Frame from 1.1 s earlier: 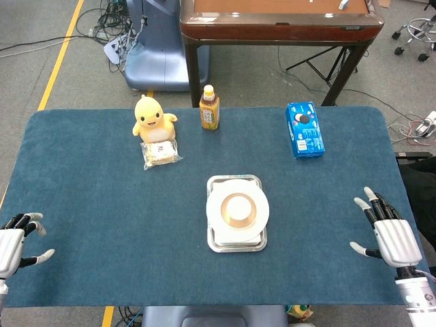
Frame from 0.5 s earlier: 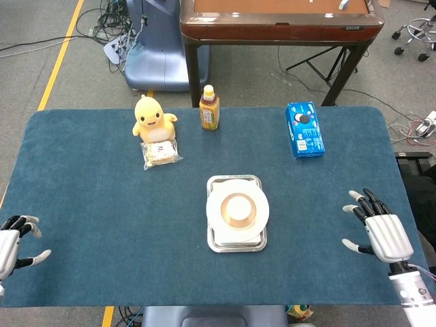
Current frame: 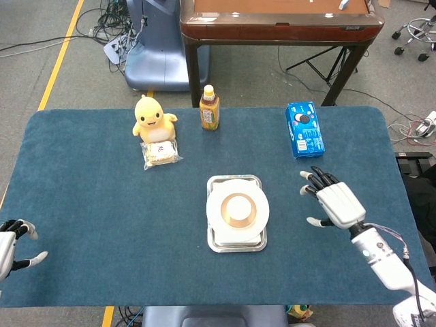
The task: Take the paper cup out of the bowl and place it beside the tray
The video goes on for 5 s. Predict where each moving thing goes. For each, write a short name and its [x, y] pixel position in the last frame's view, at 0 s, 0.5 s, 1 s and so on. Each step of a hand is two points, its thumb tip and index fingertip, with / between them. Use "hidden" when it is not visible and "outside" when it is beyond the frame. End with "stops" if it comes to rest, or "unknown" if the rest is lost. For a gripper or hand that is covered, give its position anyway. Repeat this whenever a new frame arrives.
white paper cup: [238, 208] [238, 208] [238, 208] [238, 208] [238, 208] [238, 208] [240, 208] [242, 208] [244, 207] [245, 200] [259, 195]
left robot hand: [47, 253]/[36, 238] [45, 255]/[34, 241] [43, 255]/[31, 241] [40, 254]/[28, 240] [37, 254]/[24, 240] stops
right robot hand: [307, 219]/[301, 193] [272, 209]/[265, 193] [258, 220]/[247, 201] [254, 225]/[246, 210] [250, 224]/[244, 210] [249, 223]/[246, 210] [247, 220]/[246, 212] [246, 218]/[246, 213] [244, 217]/[245, 213] [244, 209]/[243, 205] [257, 203]/[255, 200]

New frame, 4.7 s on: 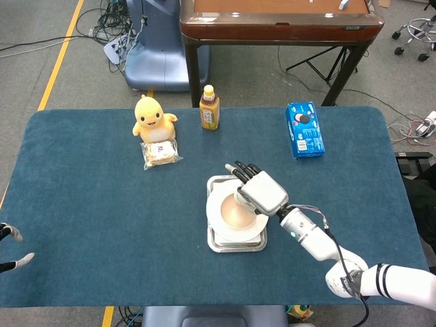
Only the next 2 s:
white paper cup: [245, 196] [268, 195] [276, 204] [282, 211] [283, 211]
right robot hand: [245, 204]/[243, 202] [265, 202]/[263, 199] [273, 211]/[271, 206] [281, 218]/[277, 210] [287, 219]/[280, 199]

